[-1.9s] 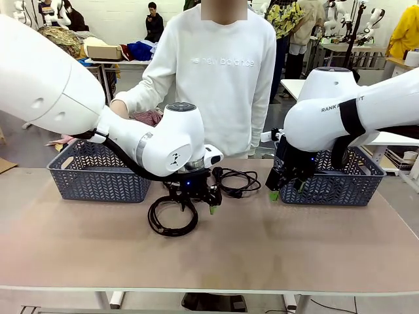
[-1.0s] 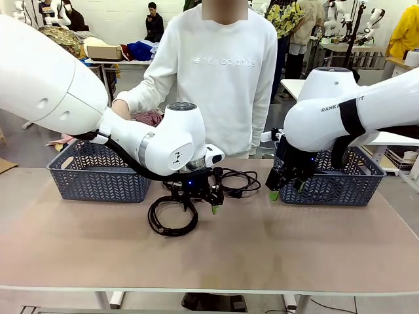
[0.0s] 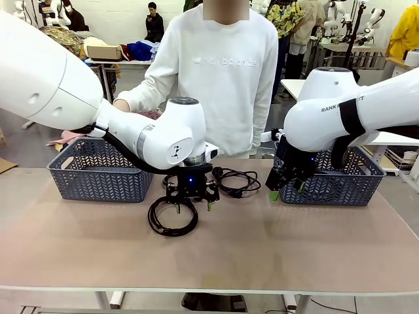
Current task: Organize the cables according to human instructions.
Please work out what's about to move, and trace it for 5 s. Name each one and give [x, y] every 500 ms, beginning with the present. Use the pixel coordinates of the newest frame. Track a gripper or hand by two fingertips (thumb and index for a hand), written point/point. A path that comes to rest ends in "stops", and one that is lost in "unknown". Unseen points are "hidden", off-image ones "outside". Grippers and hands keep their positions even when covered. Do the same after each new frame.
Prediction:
coiled black cable: [173, 217] [173, 217] [173, 217] [173, 217] [174, 216] [175, 214] [174, 213] [179, 203] [172, 179] [154, 158] [141, 154]
hand on the left: [122, 133]/[114, 143] [122, 133]/[113, 143] [121, 133]/[113, 143] [121, 133]/[113, 143] [122, 134]/[114, 144] [124, 135]/[117, 146] [128, 137]/[120, 150] [139, 113]/[130, 120] outside [178, 161]/[174, 168] [178, 161]/[175, 168]
robot's left gripper: [209, 209]/[181, 210] [209, 210]/[181, 212] [209, 209]/[183, 212] [206, 212]/[188, 213] [202, 212]/[193, 213] [198, 213]/[196, 213] [200, 213]/[196, 214] [206, 205]/[202, 205] [198, 183]/[194, 182] [181, 162]/[178, 161] [164, 159]/[160, 159]

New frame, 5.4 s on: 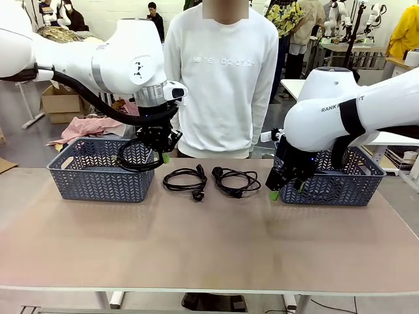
coiled black cable: [139, 155] [139, 155] [130, 151] [117, 151] [105, 151] [103, 152] [106, 159] [115, 179] stops
robot's left gripper: [166, 161]/[163, 160] [166, 161]/[163, 160] [156, 156]/[153, 155] [138, 149]/[134, 149] [123, 153]/[120, 153] [127, 157]/[124, 156] [131, 157]/[122, 156] [136, 153]/[116, 151] [138, 150]/[114, 149] stops

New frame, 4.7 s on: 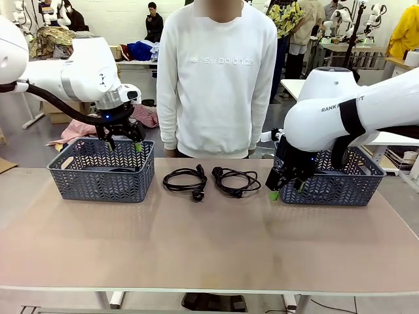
hand on the left: [175, 163]/[172, 171] [175, 163]/[171, 172] [175, 164]/[171, 173] [173, 166]/[169, 174] [174, 166]/[170, 174] [174, 162]/[170, 171] outside outside [128, 139]/[119, 153] [126, 138]/[118, 150] [124, 137]/[116, 148]
robot's left gripper: [138, 151]/[115, 149] [145, 149]/[122, 147] [155, 157]/[136, 150] [169, 177]/[153, 165] [176, 186]/[161, 172] [177, 186]/[162, 172] [177, 186]/[162, 172] [177, 186]/[162, 172] [177, 186]/[162, 172] [177, 186]/[162, 172] [186, 182]/[170, 169]

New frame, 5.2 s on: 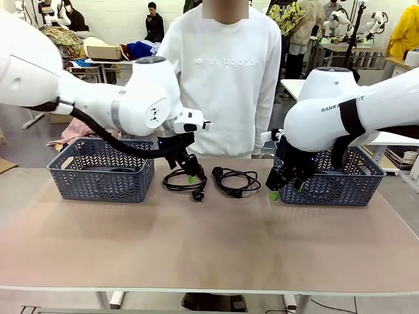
robot's left gripper: [191, 180]/[175, 167] [202, 179]/[183, 167] [206, 180]/[186, 169] [206, 180]/[187, 170] [206, 180]/[187, 170] [211, 178]/[189, 171] [215, 180]/[193, 174] [212, 183]/[190, 177] stops

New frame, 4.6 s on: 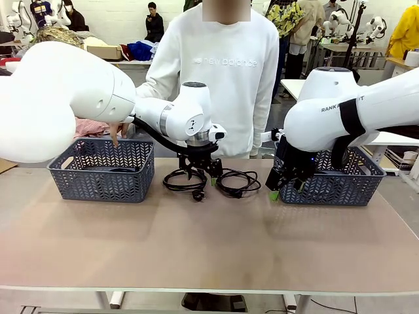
black power cord with plug: [186, 182] [186, 182] [186, 182] [186, 182] [186, 182] [186, 182] [185, 181] [186, 179] [187, 172] [187, 159] [180, 140]
hand on the left: [123, 136]/[117, 147] [124, 136]/[118, 146] [124, 135]/[119, 146] [126, 135]/[120, 146] [125, 136]/[120, 147] [124, 136]/[119, 147] [123, 136]/[118, 147] [128, 132]/[120, 137] [140, 126]/[134, 126] [176, 158]/[172, 166] outside
robot's left gripper: [212, 184]/[191, 178] [213, 186]/[192, 180] [213, 186]/[191, 181] [211, 187]/[190, 182] [209, 188]/[192, 184] [204, 188]/[198, 186] [205, 186]/[201, 185] [204, 185]/[200, 184] [205, 174]/[202, 174] [207, 162]/[203, 161] [202, 144]/[198, 143]

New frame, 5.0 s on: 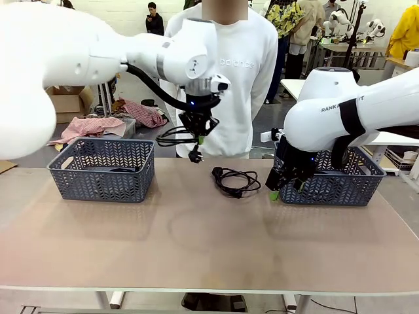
black power cord with plug: [180, 140] [151, 138] [122, 135] [111, 142] [112, 155] [113, 168] [114, 173] stops
robot's left gripper: [202, 144]/[198, 143] [169, 128]/[165, 127] [137, 132]/[134, 131] [127, 142]/[123, 141] [127, 151]/[123, 150] [131, 152]/[119, 149] [136, 151]/[113, 146] [138, 152]/[115, 147] [139, 152]/[116, 148] [148, 150]/[126, 145] [169, 155]/[151, 147]

